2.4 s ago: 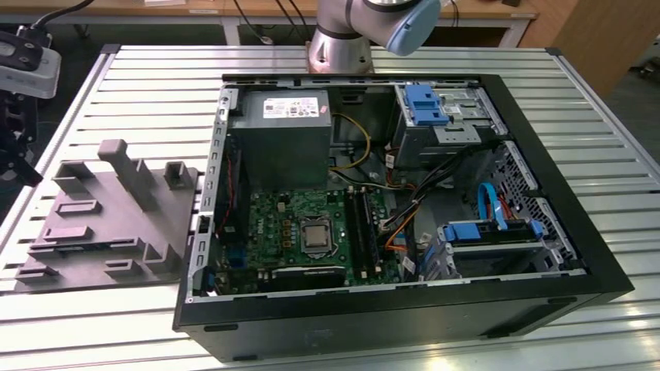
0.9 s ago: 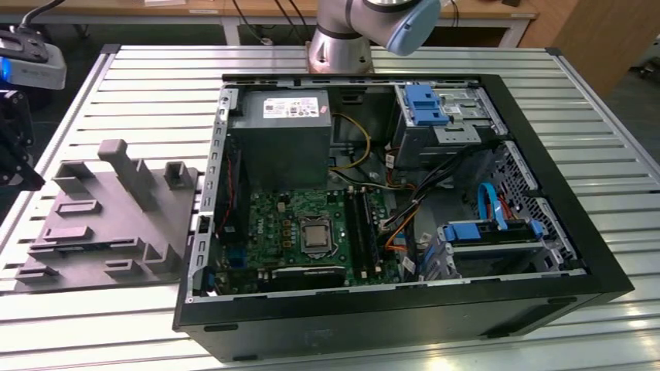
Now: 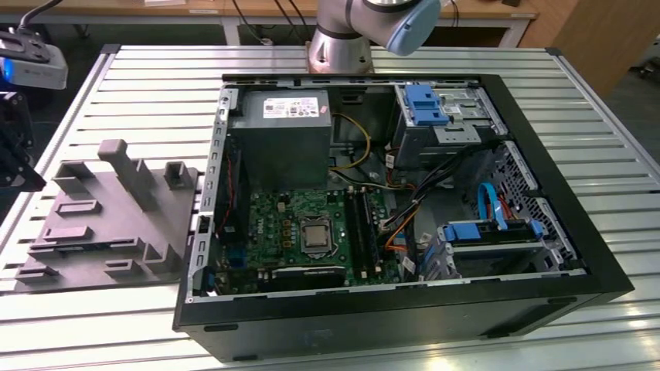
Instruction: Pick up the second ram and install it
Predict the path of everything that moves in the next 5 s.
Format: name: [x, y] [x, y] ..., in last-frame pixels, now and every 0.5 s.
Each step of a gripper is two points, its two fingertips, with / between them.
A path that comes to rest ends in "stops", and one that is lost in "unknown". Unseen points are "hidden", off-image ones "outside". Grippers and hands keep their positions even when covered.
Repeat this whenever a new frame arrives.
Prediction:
gripper: [41, 201]/[41, 201] [45, 204]/[45, 204] [49, 208]/[49, 208] [52, 211]/[52, 211] [55, 216]/[55, 216] [58, 220]/[58, 220] [62, 223]/[62, 224] [65, 226]/[65, 227] [68, 230]/[68, 230] [70, 232]/[70, 232] [72, 235]/[72, 235]

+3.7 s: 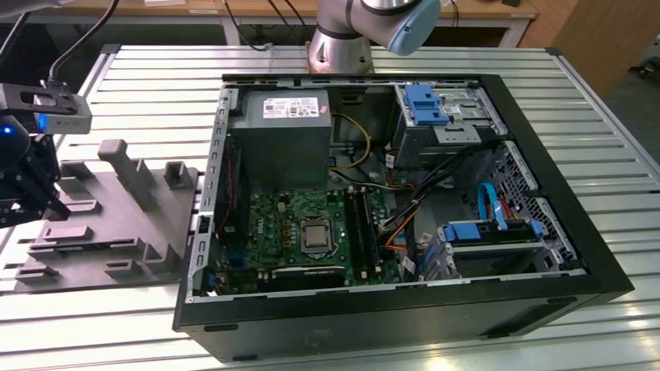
gripper: [67, 228]/[67, 228] [69, 231]/[69, 231] [71, 233]/[71, 234] [73, 237]/[73, 237] [75, 239]/[75, 240] [77, 242]/[77, 242] [79, 244]/[79, 244] [81, 245]/[81, 245] stops

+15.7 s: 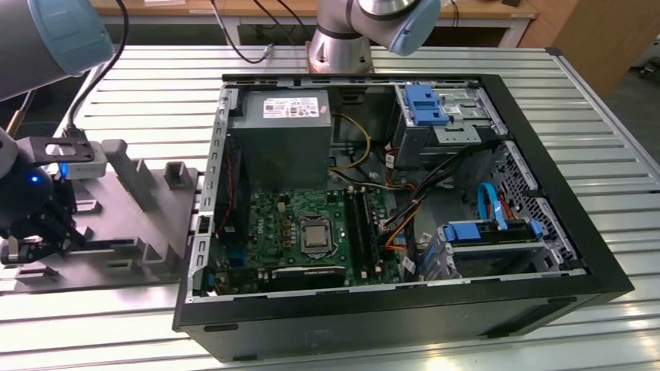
RAM stick: [81, 245] [81, 244] [80, 244] [80, 244] [78, 242] [73, 238] [67, 232] [59, 225] [49, 217] [38, 208] [26, 198]
gripper: [83, 253]/[83, 254] [82, 253]/[82, 254] [82, 253]/[82, 253] [82, 252]/[82, 253] [80, 251]/[80, 252] [74, 246]/[74, 247] [67, 240]/[66, 241] [59, 235]/[59, 236] [50, 228]/[50, 229] [39, 219]/[39, 220] [26, 209]/[26, 210]

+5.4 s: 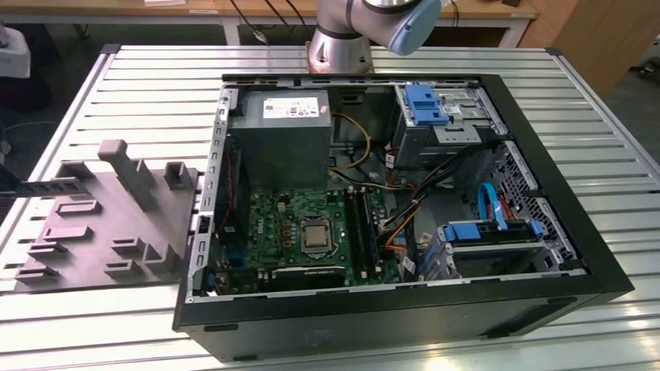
RAM stick: [16, 190] [5, 177] [2, 163] [1, 157] [1, 154] [1, 154] [3, 154] [7, 153] [21, 153] [35, 153] [46, 153]
gripper: [15, 200]/[15, 202] [0, 189]/outside outside outside outside outside outside outside [15, 165]/[14, 166] [33, 164]/[32, 166] [51, 163]/[50, 165]

